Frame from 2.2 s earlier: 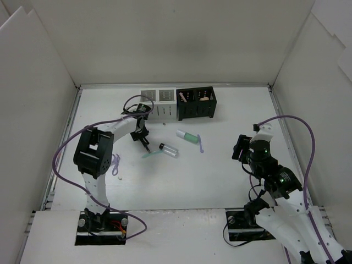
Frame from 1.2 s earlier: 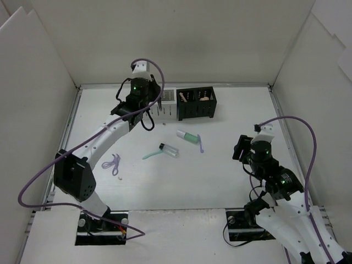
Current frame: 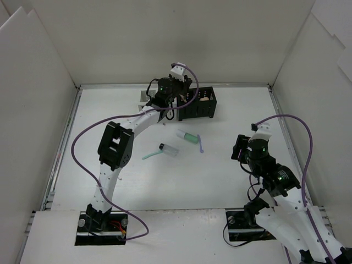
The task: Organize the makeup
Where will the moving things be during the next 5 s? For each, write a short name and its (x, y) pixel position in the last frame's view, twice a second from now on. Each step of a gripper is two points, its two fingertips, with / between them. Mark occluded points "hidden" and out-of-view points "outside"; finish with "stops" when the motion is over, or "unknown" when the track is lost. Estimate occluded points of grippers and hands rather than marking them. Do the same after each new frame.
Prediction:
clear bottle with black cap: (169, 150) (169, 150) (169, 150) (169, 150) (169, 150) (169, 150) hidden (172, 146) (174, 143) (175, 139) (176, 140)
robot's left gripper: (191, 79)/(192, 80) (185, 86)/(193, 90) (164, 74)/(180, 79) (130, 122)/(151, 121) (108, 138)/(130, 136) (116, 152)/(135, 150) (115, 150)/(133, 148) (120, 149)/(137, 147) (141, 137)/(153, 136) (160, 136)/(171, 135) (169, 136)/(176, 135)
robot's right gripper: (234, 148)/(245, 149) (234, 148)/(245, 149) (230, 149)/(240, 150) (213, 151)/(223, 150) (189, 154)/(200, 148) (172, 156)/(181, 148) (168, 156)/(176, 148) (172, 155)/(176, 151) (174, 145)/(177, 141) (176, 147)/(179, 143) (176, 148)/(180, 143)

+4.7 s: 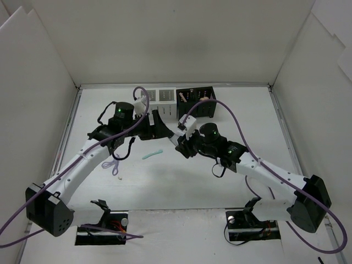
clear bottle with black cap: (175, 139) (177, 141) (175, 139) (172, 115) (169, 93) (168, 95) hidden hidden hidden hidden hidden
robot's left gripper: (162, 135)/(173, 134) (172, 136)/(175, 135) (172, 135)/(175, 134) (164, 102)/(168, 102) (168, 87)/(172, 88) (165, 81)/(169, 82) (168, 90)/(172, 92) (170, 89)/(173, 91) (169, 89)/(174, 91) (166, 89)/(175, 92) (141, 78)/(161, 79)
robot's right gripper: (176, 148)/(179, 144) (177, 148)/(180, 144) (175, 150)/(183, 141) (186, 145)/(202, 133) (199, 145)/(217, 137) (201, 148)/(220, 140) (202, 149)/(220, 141) (202, 149)/(220, 141) (201, 150)/(219, 142) (200, 151)/(217, 143) (190, 150)/(203, 141)

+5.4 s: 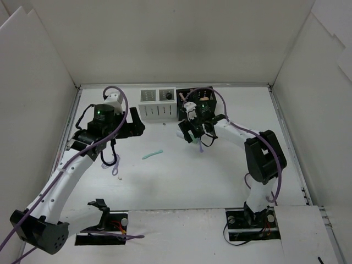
green bottle with white cap: (188, 136) (186, 138) (181, 142) (175, 148) (177, 146) (178, 146) (177, 143) (177, 139) (170, 119) (161, 98) (160, 95)
robot's left gripper: (125, 129)/(144, 127) (118, 148)/(137, 147) (119, 151)/(138, 150) (142, 146)/(157, 145) (161, 142)/(172, 140) (171, 138)/(178, 137) (175, 139)/(178, 139) (175, 138)/(179, 137) (162, 94)/(167, 94) (159, 90)/(163, 91) (159, 82)/(163, 83)
robot's right gripper: (185, 139)/(196, 131) (184, 144)/(192, 138) (183, 150)/(186, 147) (176, 154)/(180, 150) (177, 152)/(181, 149) (178, 154)/(182, 150) (179, 154)/(183, 150) (177, 156)/(188, 144) (190, 149)/(206, 139) (197, 150)/(213, 141) (199, 149)/(216, 141)

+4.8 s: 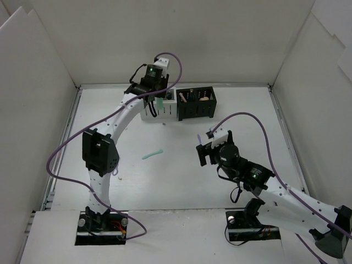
green bottle with white cap: (159, 101) (162, 90) (164, 94) (163, 97) (162, 99) hidden (162, 99) stops
slim purple eyebrow razor: (200, 144) (200, 144) (200, 144) (200, 144) (200, 144) (200, 144) hidden hidden hidden (178, 141) (176, 143)
robot's left gripper: (159, 90)/(163, 90) (159, 76)/(163, 77) (163, 83)/(167, 85) (163, 89)/(167, 90) (161, 95)/(165, 96) (159, 97)/(169, 99) (141, 86)/(160, 87) (121, 129)/(141, 128) (123, 142)/(142, 142) (149, 139)/(160, 138) (170, 136)/(176, 136)
robot's right gripper: (198, 150)/(215, 142) (200, 149)/(217, 141) (200, 149)/(218, 141) (201, 150)/(218, 142) (201, 151)/(218, 144) (206, 149)/(218, 146) (203, 146)/(211, 145) (200, 148)/(205, 147) (197, 148)/(198, 148) (180, 148)/(181, 147) (178, 149)/(178, 148)

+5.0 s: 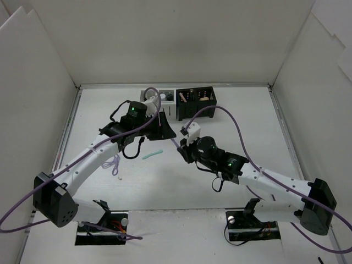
slim purple eyebrow razor: (176, 144) (177, 143) (168, 130) (146, 85) (148, 95) hidden hidden (150, 98) (150, 98) hidden (150, 98)
slim mint eyebrow razor: (152, 155) (152, 155) (152, 155) (152, 155) (152, 155) (152, 155) (152, 155) (152, 155) (154, 148) (157, 124) (147, 95)
robot's left gripper: (170, 136)/(175, 136) (178, 137)/(178, 137) (167, 120)/(167, 120) (144, 74)/(144, 74) (145, 85)/(148, 86) (141, 95)/(151, 98) (151, 141)/(160, 147) (153, 149)/(160, 155) (160, 153)/(161, 154) (161, 112)/(161, 113) (149, 82)/(150, 82)
robot's right gripper: (178, 149)/(178, 149) (179, 149)/(179, 149) (178, 151)/(192, 142) (184, 153)/(199, 145) (190, 152)/(205, 145) (195, 153)/(211, 146) (199, 155)/(214, 148) (200, 156)/(216, 149) stops

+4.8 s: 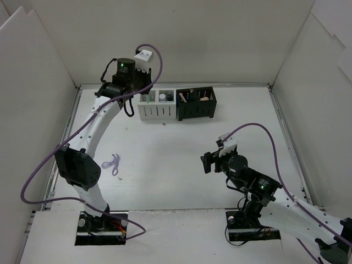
lavender eyelash curler: (112, 164) (112, 164) (112, 164) (112, 164) (112, 164) (112, 164) (112, 164) (112, 164) (114, 165) (123, 147) (140, 111)
robot's left gripper: (151, 85)/(152, 86) (150, 82)/(150, 82) (148, 84)/(150, 84) (145, 85)/(149, 85) (131, 96)/(142, 96) (104, 140)/(118, 135) (112, 153)/(120, 150) (113, 157)/(121, 154) (117, 159)/(120, 158) (127, 145)/(128, 145) (145, 88)/(147, 88)

